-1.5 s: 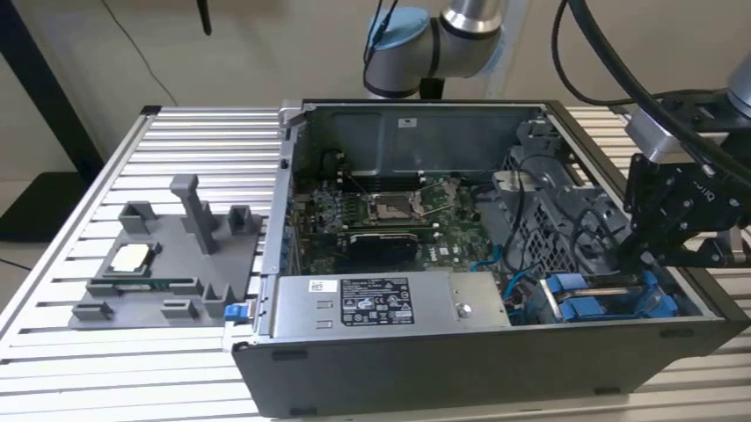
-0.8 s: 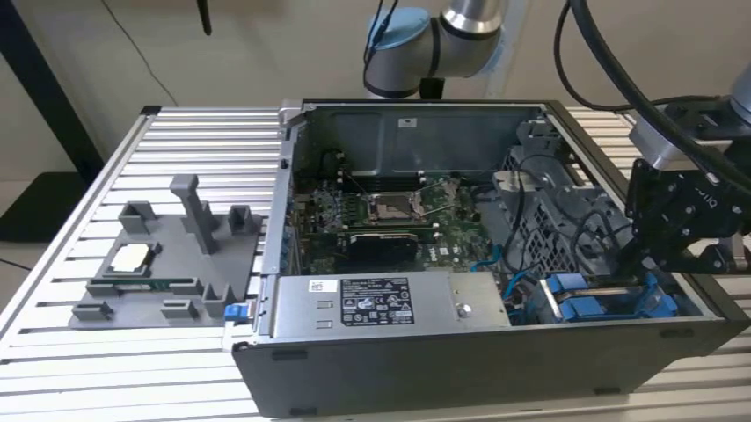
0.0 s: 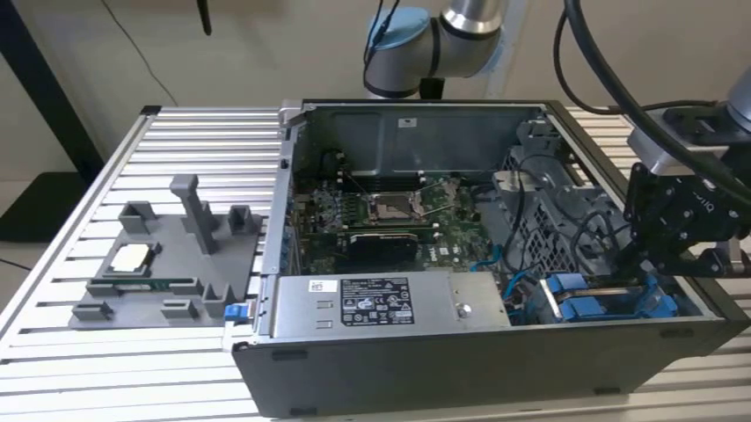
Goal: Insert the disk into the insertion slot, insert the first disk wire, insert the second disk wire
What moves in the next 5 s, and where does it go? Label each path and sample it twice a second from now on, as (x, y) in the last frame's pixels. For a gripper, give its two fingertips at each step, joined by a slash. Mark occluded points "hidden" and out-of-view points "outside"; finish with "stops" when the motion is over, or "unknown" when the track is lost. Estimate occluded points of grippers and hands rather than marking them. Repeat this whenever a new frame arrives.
gripper: (626, 265)/(630, 273) (624, 267)/(629, 275) (622, 268)/(627, 277) (623, 261)/(632, 275) (628, 255)/(637, 269) (632, 249)/(642, 263) (637, 242)/(647, 256) (638, 238)/(648, 252) (639, 238)/(649, 252) (642, 237)/(652, 251) (645, 235)/(654, 249)

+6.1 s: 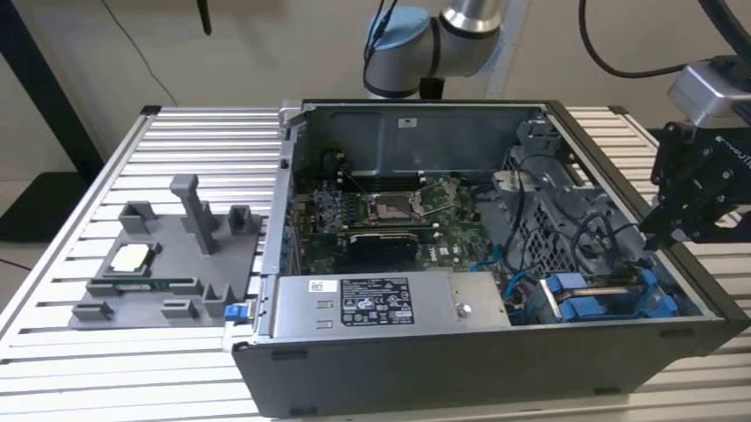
gripper: (649, 229)/(658, 243) (650, 228)/(659, 243) (651, 229)/(660, 243) (654, 234)/(658, 240) (655, 235)/(658, 240) (658, 235)/(658, 235) (661, 236)/(661, 237) (661, 237)/(665, 244) stops

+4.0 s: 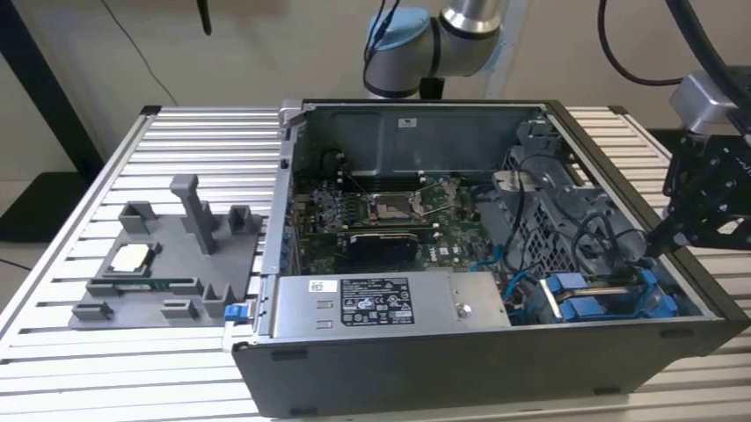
black disk cable: (610, 240) (610, 240) (610, 240) (608, 236) (605, 231) (603, 226) (602, 225) (599, 223) (593, 217) stops
gripper: (659, 241)/(662, 248) (656, 241)/(660, 249) (657, 241)/(665, 256) (655, 241)/(662, 256) (648, 229)/(653, 243) (644, 221)/(647, 233) (645, 223)/(647, 230) (642, 222)/(643, 227) (636, 213)/(638, 219) (622, 210)/(624, 216) (602, 211)/(603, 217)

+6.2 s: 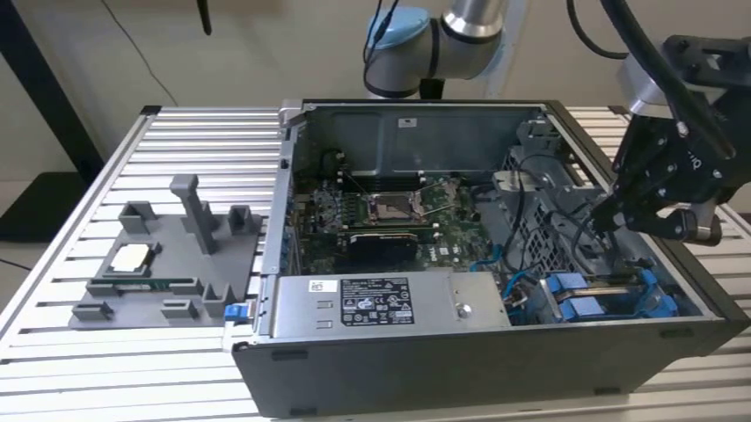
gripper: (602, 220)/(604, 225) (606, 230)/(608, 236) (610, 240)/(611, 246) (610, 246)/(612, 252) (601, 250)/(603, 255) (599, 251)/(601, 257) stops

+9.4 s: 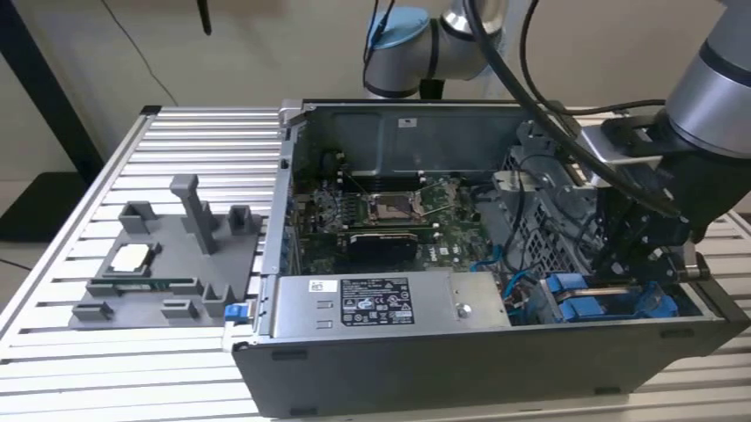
gripper: (603, 270)/(606, 275) (601, 267)/(607, 278) (601, 266)/(608, 278) (603, 263)/(610, 275) (605, 261)/(612, 272) (607, 258)/(614, 270) (609, 255)/(616, 267) (611, 253)/(618, 265) (612, 251)/(619, 263) stops

